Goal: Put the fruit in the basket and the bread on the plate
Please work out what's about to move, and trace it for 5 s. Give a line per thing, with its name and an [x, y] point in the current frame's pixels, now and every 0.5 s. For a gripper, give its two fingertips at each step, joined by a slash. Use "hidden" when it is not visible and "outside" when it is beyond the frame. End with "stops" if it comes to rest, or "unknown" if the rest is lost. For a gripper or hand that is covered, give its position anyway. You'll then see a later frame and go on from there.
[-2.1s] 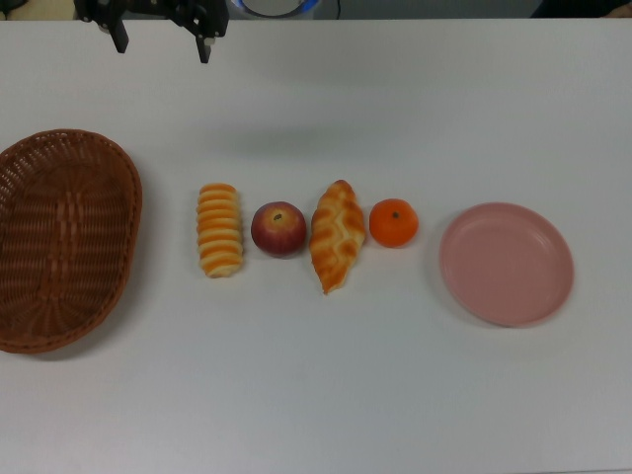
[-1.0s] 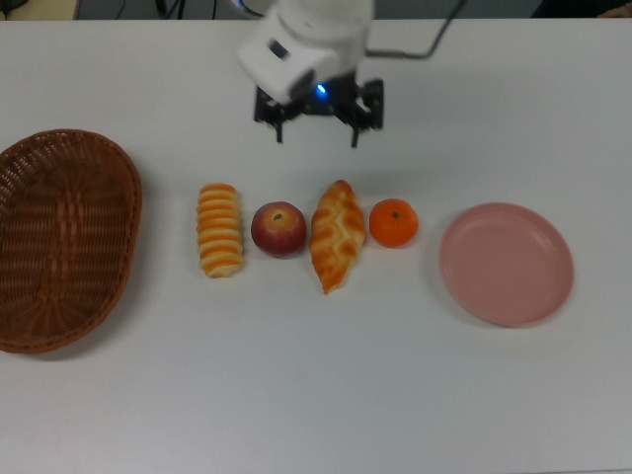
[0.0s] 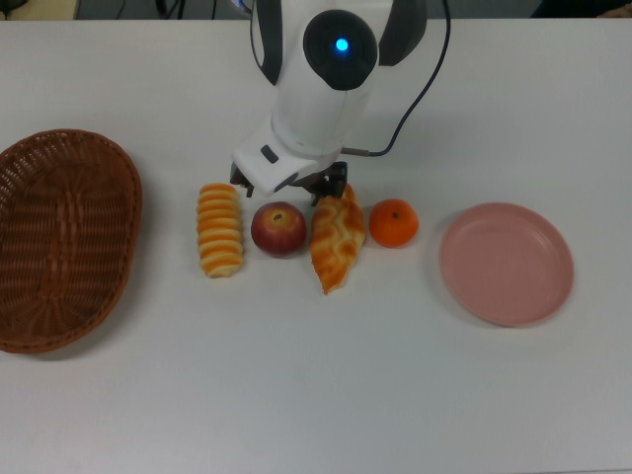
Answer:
red apple: [278, 229] [275, 230] [270, 229] [269, 228] [253, 220] [146, 171] [28, 168] [61, 186] [96, 184] stops
gripper: [251, 192]/[310, 201] [235, 209]/[293, 218] [237, 209]/[294, 218] [243, 215]/[298, 222] [242, 214]/[293, 221] [108, 144]/[168, 158] [3, 153]/[57, 167] [26, 169]/[87, 181] [84, 186]/[148, 197] [169, 199]/[229, 204] [186, 207]/[240, 209]

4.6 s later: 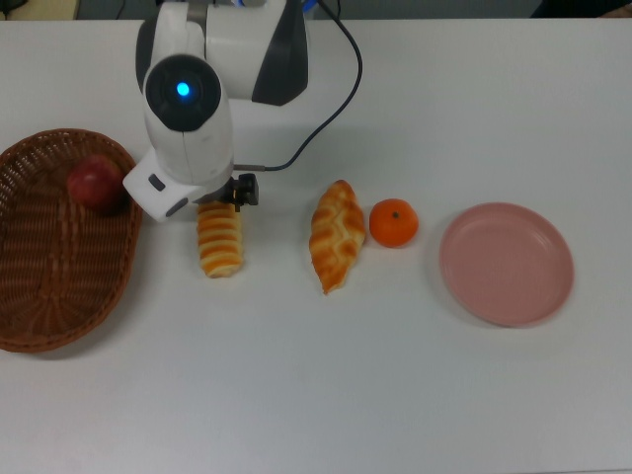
ridged bread roll: [219, 230] [222, 231] [258, 223] [363, 204] [461, 216] [476, 250] [475, 256] stops
gripper: [177, 204]/[235, 207] [193, 209]/[237, 210] [236, 209]/[253, 210] [358, 177]/[365, 177] [454, 188]/[461, 188] [465, 233]/[478, 233] [446, 225]/[495, 226] [363, 176]/[422, 179] [359, 204]/[413, 203] [363, 216]/[414, 214] [363, 219]/[407, 218]

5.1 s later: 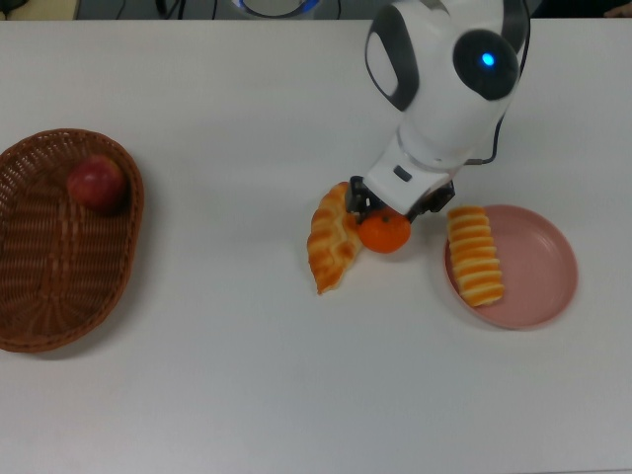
red apple: [97, 184] [97, 184] [99, 186] [105, 195] [105, 212] stops
orange: [384, 228] [246, 226] [138, 237] [98, 258] [90, 265] stops
pointed braided bread: [335, 237] [335, 237] [335, 237] [335, 237] [335, 237] [335, 237] [335, 237] [335, 238] [366, 231] [488, 212] [525, 238]
gripper: [361, 219]/[405, 219] [244, 216]/[294, 227] [97, 207]/[145, 224] [78, 238]/[124, 256] [75, 222]/[133, 244] [245, 208]/[306, 215] [320, 214]/[376, 214] [314, 220]/[361, 221] [341, 220]/[362, 222] [480, 196]/[491, 195] [512, 226]/[523, 225]

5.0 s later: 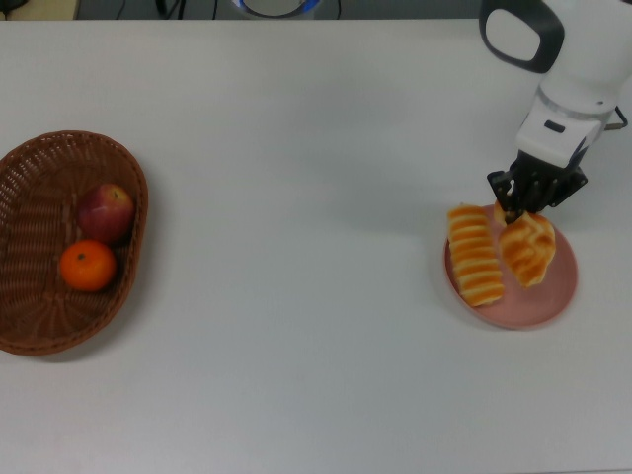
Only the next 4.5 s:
pointed braided bread: [525, 237] [525, 252] [525, 265] stops
gripper: [513, 224]/[524, 223] [500, 230]/[536, 226] [485, 218]/[544, 215] [313, 132]/[384, 128] [240, 57]/[312, 60] [215, 54]/[287, 61] [194, 46]/[267, 55] [176, 38]/[251, 44] [162, 25]/[239, 33] [157, 16]/[234, 25]

